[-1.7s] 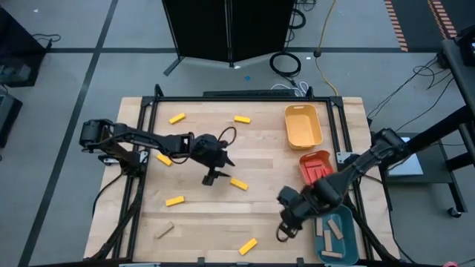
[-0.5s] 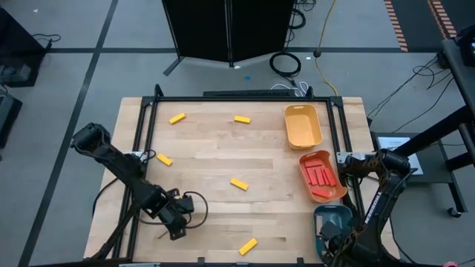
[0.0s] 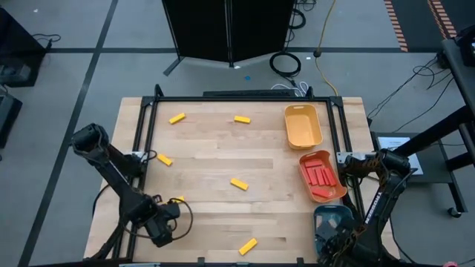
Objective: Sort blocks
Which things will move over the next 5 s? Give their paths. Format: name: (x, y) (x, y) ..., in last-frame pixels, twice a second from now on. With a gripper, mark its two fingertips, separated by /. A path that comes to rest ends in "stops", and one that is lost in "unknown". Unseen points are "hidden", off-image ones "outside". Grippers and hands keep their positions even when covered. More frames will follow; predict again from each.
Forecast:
plain wooden block: hidden hidden hidden hidden hidden (231, 229) (236, 225) (237, 224) (246, 226) hidden hidden
robot's left gripper: (167, 220)/(169, 231) (165, 220)/(169, 230) (165, 221)/(169, 231) (169, 222)/(170, 226) (218, 225)/(218, 231) (234, 228)/(232, 235) (239, 224)/(237, 231) (239, 224)/(237, 231) (239, 216)/(236, 230) (234, 201)/(233, 215) (234, 202)/(234, 215)
robot's right gripper: (329, 247)/(336, 236) (316, 250)/(322, 238) (316, 251)/(322, 239) (310, 253)/(315, 241) (268, 254)/(271, 239) (243, 239)/(247, 224) (230, 232)/(235, 217) (228, 224)/(231, 215) (247, 234)/(248, 229) (328, 232)/(331, 229) (340, 236)/(345, 232)

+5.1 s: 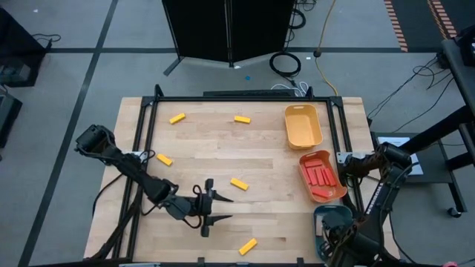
yellow block: (239, 184) (239, 184) (239, 184) (239, 184) (239, 184) (249, 170) (285, 136) hidden hidden (298, 135) (298, 135)
robot's left gripper: (234, 203)/(233, 216) (225, 206)/(224, 219) (221, 200)/(220, 212) (242, 178)/(239, 188) (243, 179)/(239, 188) (247, 176)/(247, 179) (298, 123)/(300, 126) (304, 118)/(306, 121) (301, 119)/(304, 125) (234, 111)/(236, 119) (191, 112)/(194, 118)
robot's right gripper: (339, 238)/(345, 233) (337, 259)/(346, 252) (291, 247)/(294, 235) (280, 246)/(284, 234) (282, 247)/(285, 234) (290, 246)/(293, 235) (309, 225)/(316, 217) (309, 226)/(316, 218) (309, 227)/(316, 218) (302, 232)/(308, 223) (297, 234)/(303, 225)

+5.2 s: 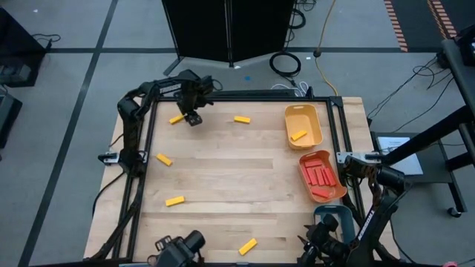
yellow block: (177, 118) (177, 118) (177, 119) (205, 124) (237, 130) (269, 132) (298, 129) (291, 131) stops
robot's left gripper: (184, 115)/(187, 121) (180, 110)/(183, 116) (176, 115)/(179, 121) (177, 118)/(179, 123) (216, 124)/(216, 126) (286, 127)/(286, 130) (303, 125)/(304, 128) (296, 117)/(297, 123) (256, 148)/(254, 155) (200, 184)/(198, 193) (175, 192)/(175, 201)
robot's right gripper: (299, 234)/(305, 225) (300, 234)/(306, 226) (300, 235)/(306, 226) (302, 236)/(309, 228) (298, 236)/(306, 231) (286, 227)/(295, 223) (284, 228)/(292, 224) (283, 228)/(291, 224) (273, 243)/(281, 238) (255, 253)/(260, 246) (235, 243)/(240, 233)

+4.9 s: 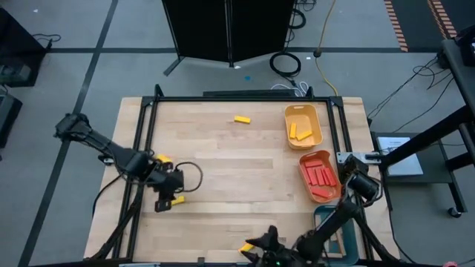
yellow block: (175, 200) (175, 200) (175, 200) (174, 199) (175, 199) (176, 200) (198, 179) (238, 152) (286, 130) (297, 132) (295, 138)
robot's left gripper: (177, 189)/(177, 199) (178, 192)/(177, 201) (178, 193)/(179, 201) (179, 197)/(180, 206) (180, 196)/(180, 204) (182, 200)/(182, 204) (199, 182)/(200, 186) (240, 151)/(240, 155) (296, 121)/(296, 125) (305, 122)/(306, 125) (301, 123)/(303, 128)
robot's right gripper: (242, 251)/(246, 241) (222, 226)/(227, 217) (211, 210)/(211, 210) (206, 200)/(206, 200) (203, 176)/(203, 176) (205, 190)/(205, 190) (228, 197)/(228, 197) (277, 173)/(277, 173) (293, 163)/(293, 163) stops

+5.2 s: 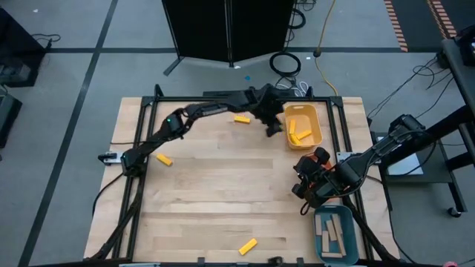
yellow block: (242, 119) (242, 119) (242, 119) (242, 119) (241, 119) (248, 118) (255, 118) (279, 118) (298, 123) (300, 132) (300, 136)
robot's left gripper: (283, 123)/(285, 129) (242, 115)/(240, 122) (243, 116)/(241, 122) (242, 116)/(241, 123) (239, 118)/(238, 123) (237, 120)/(237, 124) (254, 122)/(254, 125) (269, 115)/(269, 118) (299, 121)/(300, 125) (297, 124)/(298, 132) (270, 119)/(270, 128)

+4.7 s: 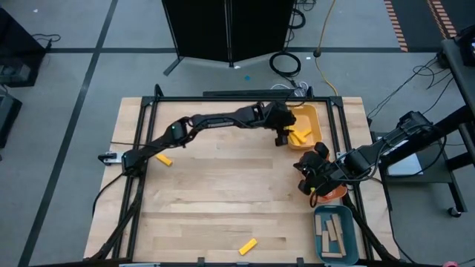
yellow block: (164, 159) (164, 159) (164, 159) (164, 159) (164, 159) (164, 159) (165, 160) hidden (286, 123) (290, 121) (297, 119)
robot's left gripper: (294, 121)/(295, 130) (248, 122)/(248, 131) (211, 141)/(211, 151) (174, 158)/(174, 167) (170, 157)/(169, 165) (169, 156)/(167, 165) (169, 160)/(167, 165) (205, 156)/(204, 160) (274, 125)/(275, 129) (299, 117)/(301, 120) (298, 116)/(300, 118)
robot's right gripper: (294, 165)/(294, 165) (294, 168)/(294, 168) (289, 173)/(289, 173) (280, 182)/(280, 182) (280, 184)/(280, 184) (281, 188)/(281, 188) (283, 193)/(283, 193) (285, 191)/(285, 191) (288, 184)/(288, 184) (286, 174)/(286, 174) (286, 173)/(286, 173)

